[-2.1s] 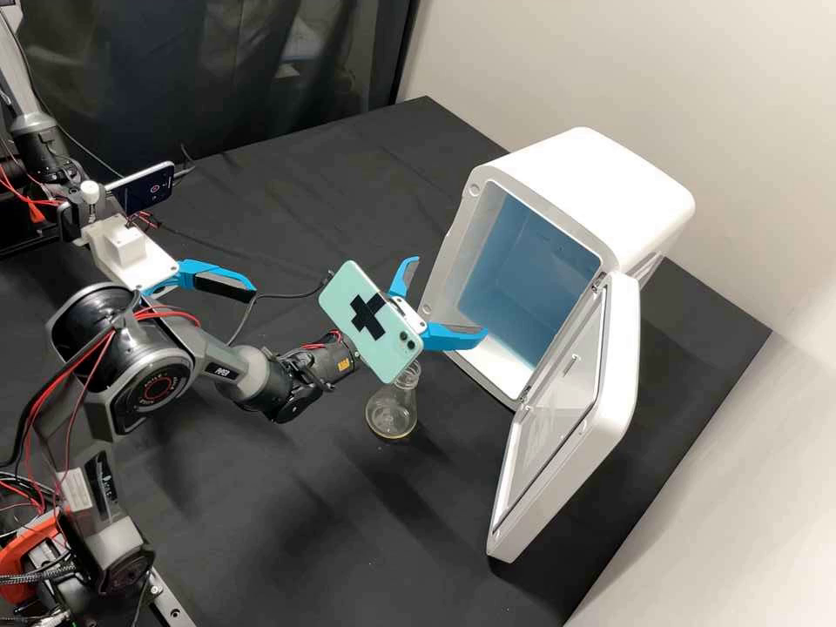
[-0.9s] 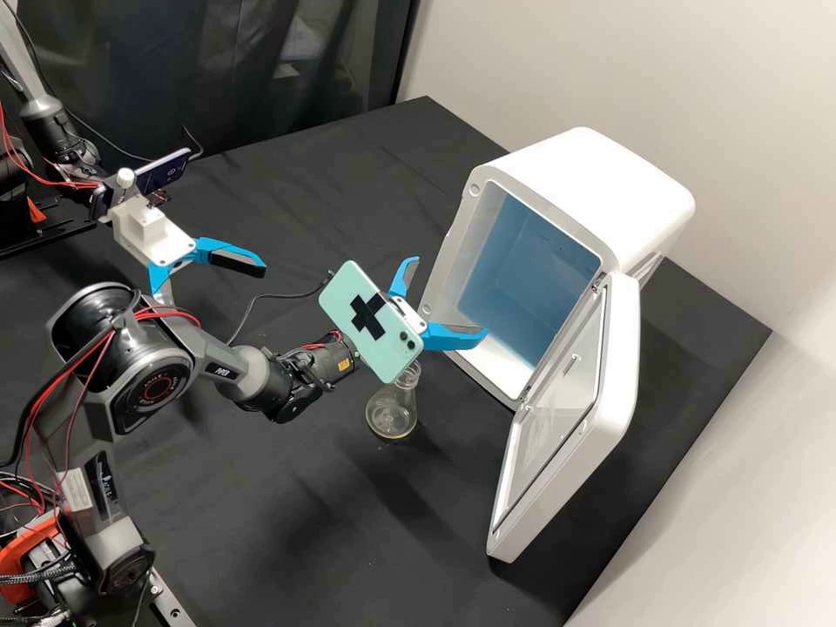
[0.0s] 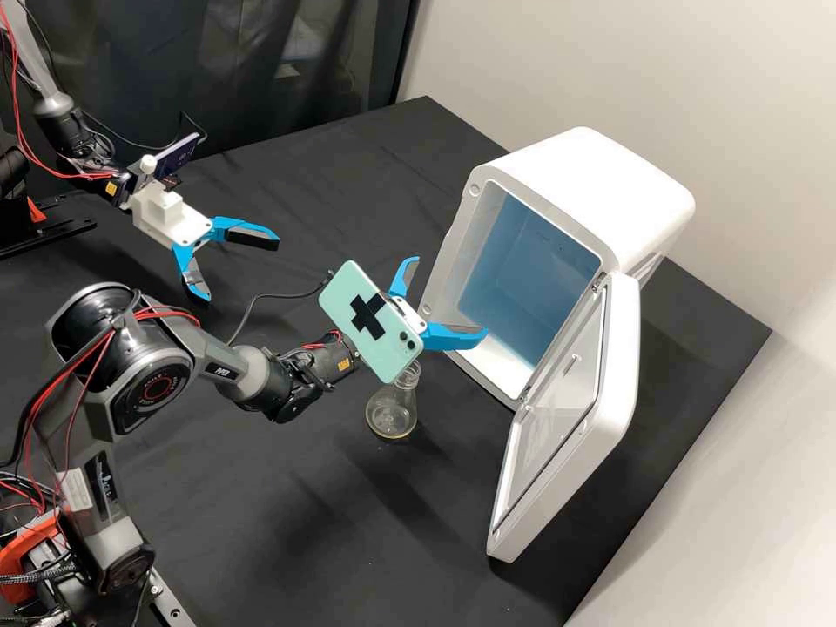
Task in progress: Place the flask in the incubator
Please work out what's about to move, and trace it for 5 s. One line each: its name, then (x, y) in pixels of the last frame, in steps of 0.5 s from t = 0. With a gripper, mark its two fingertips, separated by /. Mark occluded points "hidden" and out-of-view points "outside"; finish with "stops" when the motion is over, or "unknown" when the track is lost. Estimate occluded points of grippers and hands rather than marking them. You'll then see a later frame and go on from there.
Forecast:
right gripper: (419, 257)/(489, 332) (419, 258)/(488, 333) (416, 287)/(484, 366) (391, 316)/(459, 394) (387, 326)/(453, 401) (384, 336)/(448, 407) (383, 346)/(446, 414) (393, 351)/(453, 421) (395, 353)/(452, 419) (400, 358)/(447, 411) (406, 363)/(441, 404)

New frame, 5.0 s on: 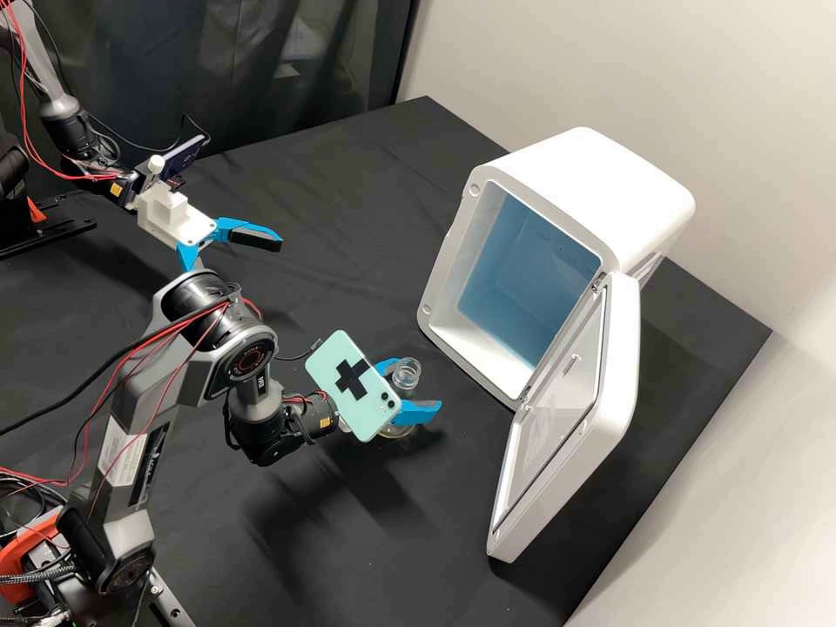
clear glass conical flask: (395, 402) (397, 400) (407, 389) (427, 352) (457, 330) (477, 315) (483, 306) (486, 308) (492, 317) (500, 328) (503, 333)
right gripper: (406, 363)/(441, 404) (411, 364)/(440, 398) (421, 351)/(451, 386) (442, 310)/(470, 344) (475, 293)/(501, 327) (493, 284)/(519, 315) (500, 278)/(526, 307) (501, 279)/(527, 308) (506, 289)/(532, 318) (516, 301)/(541, 330) (513, 301)/(548, 343)

